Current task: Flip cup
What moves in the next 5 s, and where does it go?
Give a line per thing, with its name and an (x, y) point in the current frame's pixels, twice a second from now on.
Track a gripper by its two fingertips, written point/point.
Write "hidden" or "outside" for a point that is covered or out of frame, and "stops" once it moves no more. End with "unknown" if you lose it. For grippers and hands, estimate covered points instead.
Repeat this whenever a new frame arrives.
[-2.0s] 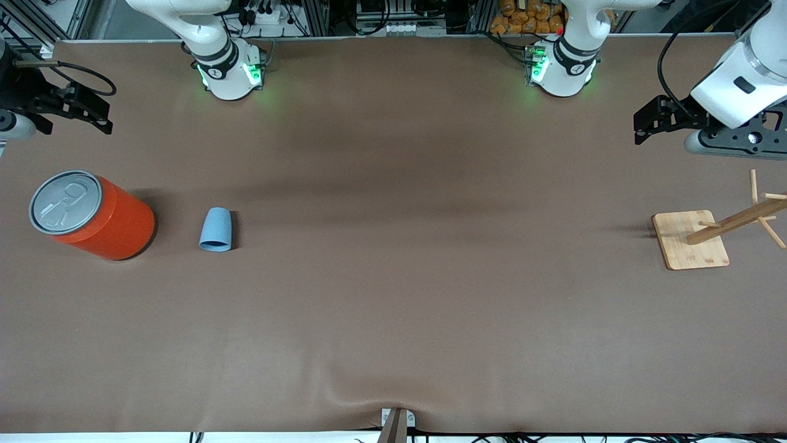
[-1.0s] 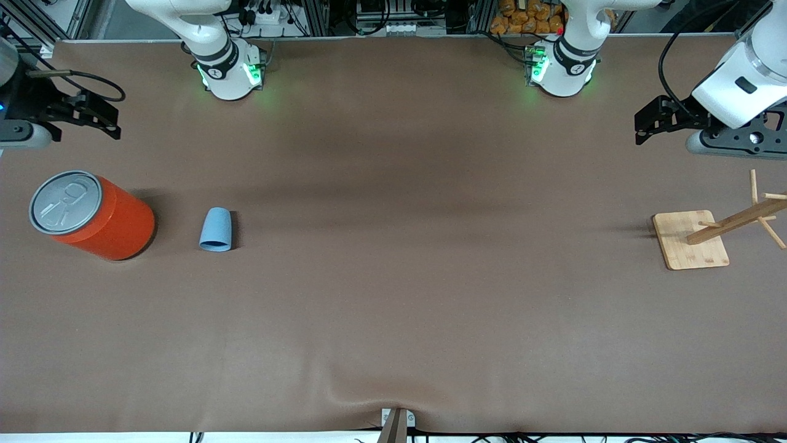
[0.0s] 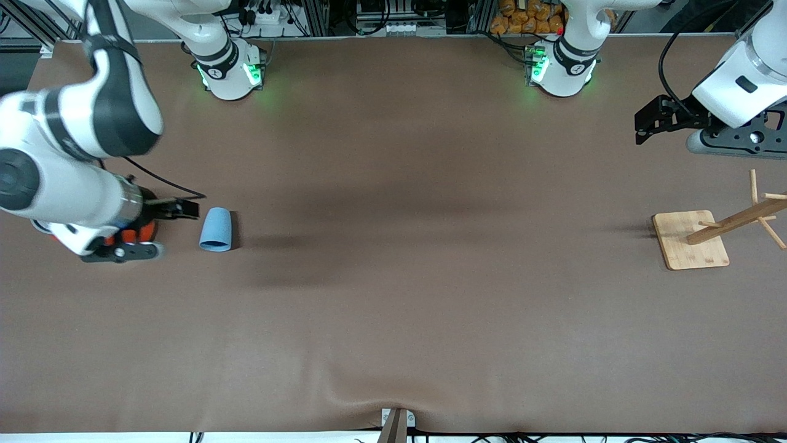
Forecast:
blue cup: (216, 230) (216, 230) (217, 230) (217, 231) (230, 236) (259, 249) (290, 261) (413, 239) (419, 230) (422, 221) (425, 221)
robot's left gripper: (639, 141)/(693, 146) (639, 141)/(693, 145) (638, 141)/(692, 145) (638, 141)/(692, 145) (638, 141)/(692, 145) (638, 141)/(692, 145) (638, 141)/(692, 145) (645, 142)/(700, 146) (678, 172)/(719, 171) (682, 197)/(707, 199) (635, 214)/(652, 214)
robot's right gripper: (153, 218)/(195, 216) (184, 227)/(221, 225) (187, 228)/(221, 225) (194, 231)/(226, 226) (200, 233)/(231, 227) (213, 241)/(239, 234) (278, 262)/(305, 249) (393, 250)/(408, 226) (427, 234)/(430, 210) stops

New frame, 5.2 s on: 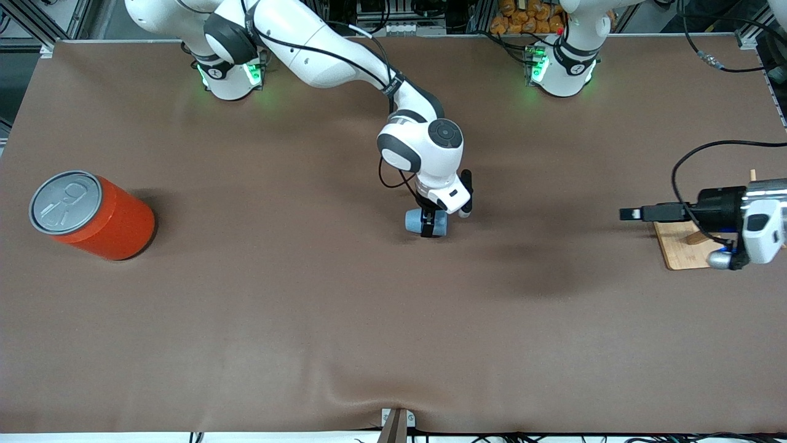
blue cup: (425, 221) (427, 222) (427, 228) (427, 227) (427, 225) (427, 224) (427, 222) (429, 220) (455, 223) (522, 239) (581, 257)
robot's left gripper: (622, 215)/(639, 214) (554, 214)/(576, 211) (507, 220)/(526, 214) (456, 229)/(479, 223) (432, 230)/(456, 223) (421, 227)/(444, 220) (413, 237)/(434, 227) (412, 234)/(426, 228) (445, 232)/(448, 232) (520, 255)/(523, 254) (577, 271)/(580, 270)
robot's right gripper: (424, 235)/(425, 208) (424, 238)/(426, 210) (410, 234)/(415, 204) (330, 263)/(353, 228) (205, 280)/(241, 248) (107, 213)/(157, 206) (78, 165)/(125, 175) (73, 153)/(118, 164) (55, 152)/(101, 161) (60, 141)/(107, 150) (60, 140)/(107, 149)

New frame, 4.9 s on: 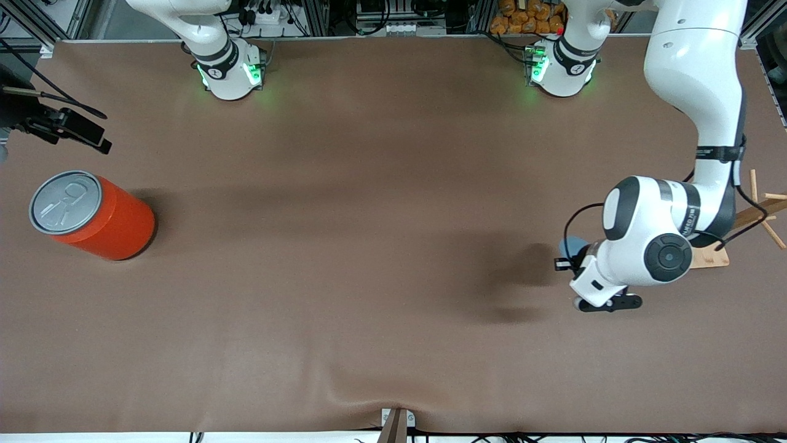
blue cup: (577, 252) (593, 269) (603, 278) (606, 272) (610, 269) (615, 271) stops
robot's left gripper: (566, 265)/(570, 264) (584, 282)/(588, 281) (595, 297)/(599, 296) (594, 286)/(597, 285) (607, 282)/(610, 281) (623, 290)/(625, 288) (615, 291)/(620, 286) (615, 299)/(639, 277) (627, 282)/(662, 264) (638, 254)/(681, 247) (627, 208)/(673, 211)

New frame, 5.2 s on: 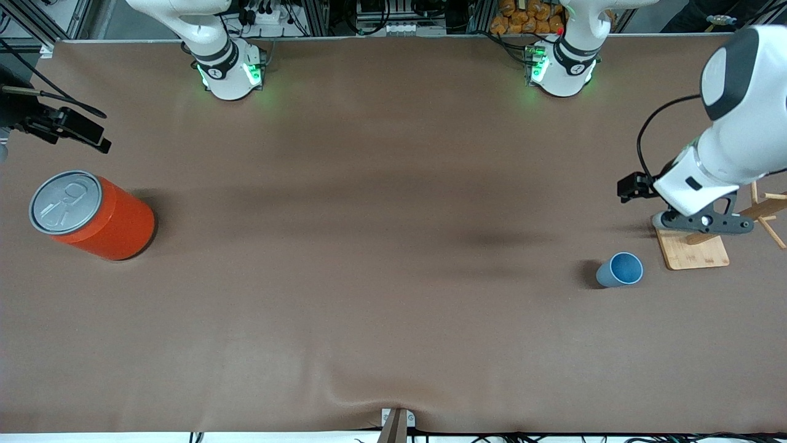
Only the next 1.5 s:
robot's left gripper: (624, 200)/(671, 203) (633, 169)/(684, 173) (647, 153)/(699, 154) (667, 142)/(720, 141)

